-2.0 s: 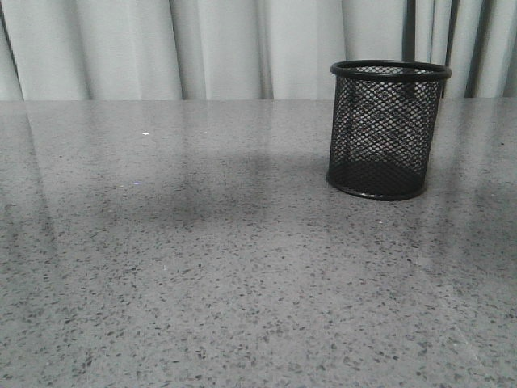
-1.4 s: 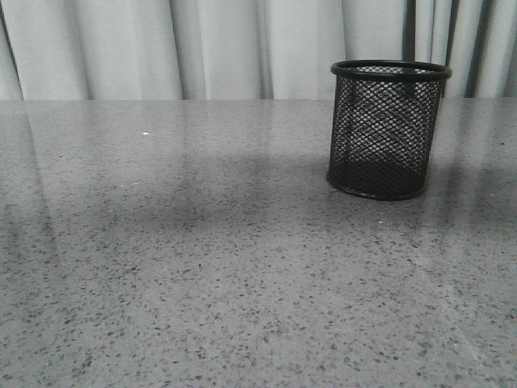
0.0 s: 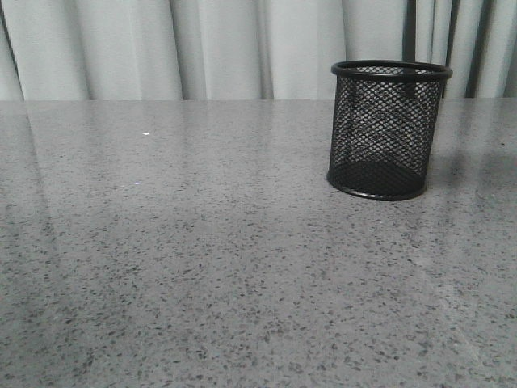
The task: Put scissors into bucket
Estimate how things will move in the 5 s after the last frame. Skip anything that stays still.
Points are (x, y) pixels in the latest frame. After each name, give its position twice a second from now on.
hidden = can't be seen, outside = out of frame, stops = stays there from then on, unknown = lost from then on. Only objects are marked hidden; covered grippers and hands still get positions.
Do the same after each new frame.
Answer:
grey and orange scissors: hidden hidden (406, 42) (413, 50) (427, 59) (434, 62) stops

